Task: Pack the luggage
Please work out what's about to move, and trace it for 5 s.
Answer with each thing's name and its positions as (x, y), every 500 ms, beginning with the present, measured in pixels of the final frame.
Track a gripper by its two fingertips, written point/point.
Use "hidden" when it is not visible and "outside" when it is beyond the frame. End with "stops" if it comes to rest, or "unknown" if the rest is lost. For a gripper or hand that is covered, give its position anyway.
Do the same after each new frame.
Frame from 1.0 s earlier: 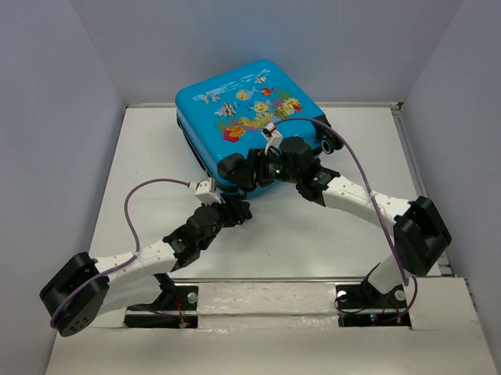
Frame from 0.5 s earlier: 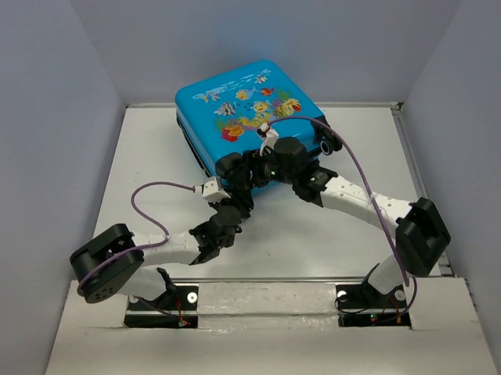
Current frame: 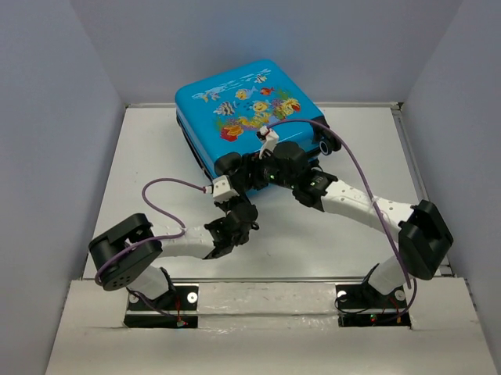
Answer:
blue suitcase with fish print: (250, 127) (242, 136) (238, 141) (237, 141) (236, 141) (251, 141) (255, 139) (256, 138) (257, 137) (254, 137) (251, 138)
robot's left gripper: (239, 186)/(240, 186) (205, 196)/(206, 196) (203, 200)/(204, 200) (203, 200)/(203, 199) (198, 200)/(199, 200) (210, 200)/(210, 200) (194, 180)/(194, 180) (219, 203)/(223, 203) (230, 199)/(238, 201) (222, 192)/(222, 192) (186, 179)/(208, 173)
robot's right gripper: (226, 182)/(240, 176) (248, 183)/(248, 183) (218, 203)/(235, 192) (194, 207)/(212, 198) (196, 197)/(205, 194) (254, 195)/(261, 192) (270, 197)/(278, 193) (271, 198)/(281, 194) (272, 198)/(281, 193) (274, 200)/(282, 196) (277, 217)/(278, 216)

